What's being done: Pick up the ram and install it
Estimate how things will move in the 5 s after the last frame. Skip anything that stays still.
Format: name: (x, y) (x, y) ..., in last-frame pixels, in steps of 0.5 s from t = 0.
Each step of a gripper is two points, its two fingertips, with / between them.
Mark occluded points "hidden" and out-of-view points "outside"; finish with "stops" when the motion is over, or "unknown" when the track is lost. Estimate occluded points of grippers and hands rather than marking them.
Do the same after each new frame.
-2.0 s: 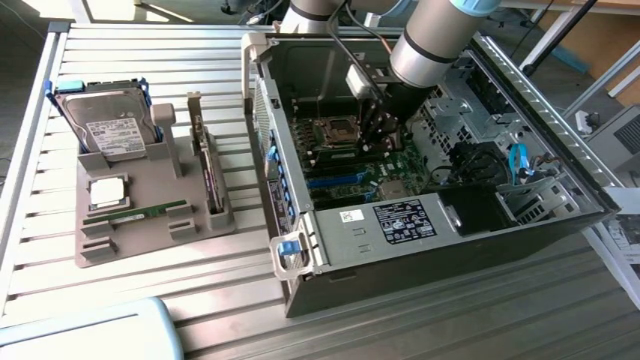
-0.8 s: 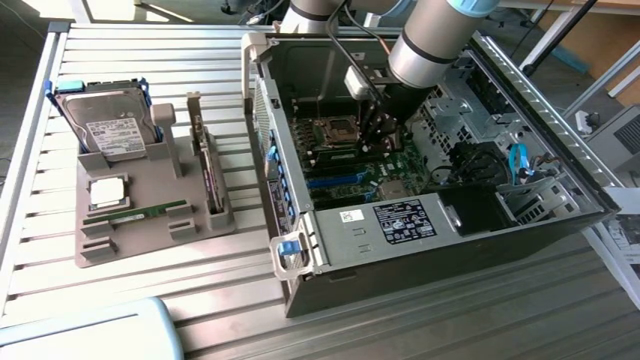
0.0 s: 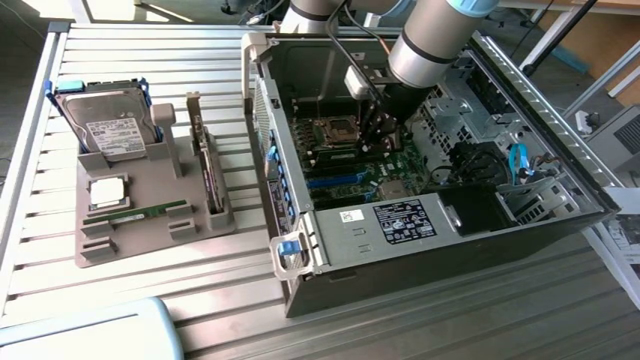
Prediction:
black robot gripper: (358, 153)/(357, 149) (358, 153)/(357, 149) (358, 153)/(357, 149) (358, 154)/(357, 150) (358, 154)/(357, 150) (359, 152)/(358, 148) (359, 149)/(358, 145) (360, 146)/(359, 142) (361, 143)/(360, 139) (364, 141)/(363, 137) (373, 141)/(372, 137)

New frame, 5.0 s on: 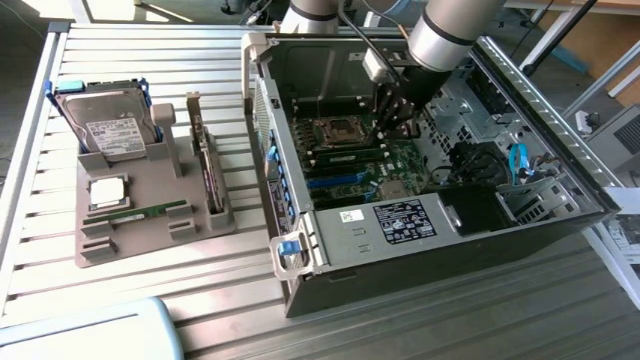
black robot gripper: (373, 141)/(372, 137) (384, 138)/(383, 134) (391, 134)/(390, 130) (397, 128)/(396, 124) (396, 129)/(395, 124) (393, 131)/(392, 127) (391, 134)/(389, 130) (387, 138)/(386, 134) (384, 142)/(383, 138) (383, 144)/(382, 140) (380, 147)/(379, 143)

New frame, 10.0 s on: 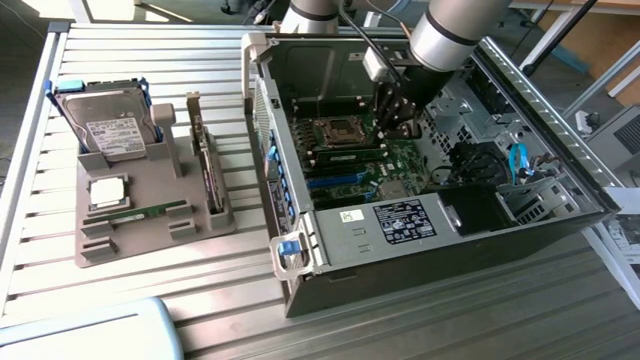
black robot gripper: (373, 141)/(372, 137) (364, 142)/(363, 138) (351, 144)/(350, 140) (339, 146)/(339, 142) (331, 148)/(330, 144) (329, 149)/(328, 145) (329, 150)/(328, 146) (328, 151)/(327, 147) (328, 152)/(327, 148) (329, 147)/(328, 143) (329, 145)/(329, 140)

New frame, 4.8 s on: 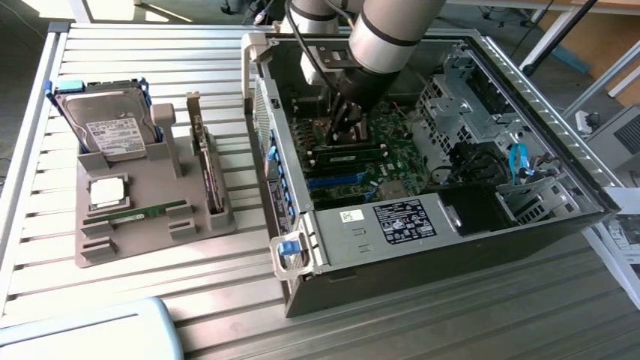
black robot gripper: (330, 144)/(329, 140) (329, 145)/(328, 141) (327, 147)/(326, 143) (325, 149)/(324, 145) (323, 151)/(322, 147) stops

